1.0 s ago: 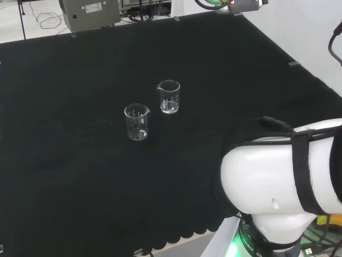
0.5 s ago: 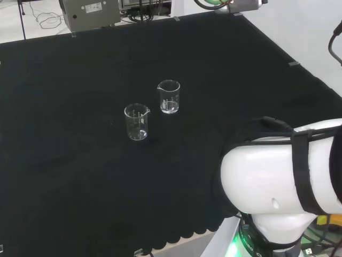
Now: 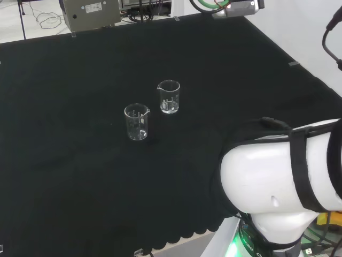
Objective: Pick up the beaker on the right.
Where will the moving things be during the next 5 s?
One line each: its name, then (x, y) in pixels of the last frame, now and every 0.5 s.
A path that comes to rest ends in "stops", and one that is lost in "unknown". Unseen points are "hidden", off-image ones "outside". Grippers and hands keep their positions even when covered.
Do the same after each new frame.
robot's hand: outside outside (192, 0) (190, 23) (190, 27) (187, 51) (179, 58) (182, 66) (178, 78) (173, 85) (172, 87)

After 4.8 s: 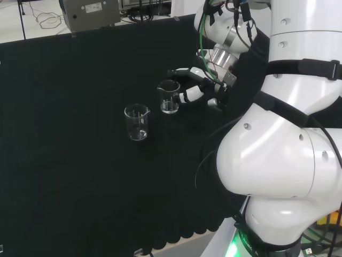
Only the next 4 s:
robot's hand: (172, 86) (171, 90) (169, 90) (167, 91) (164, 90) (164, 92) (164, 92) (165, 93) (167, 88)

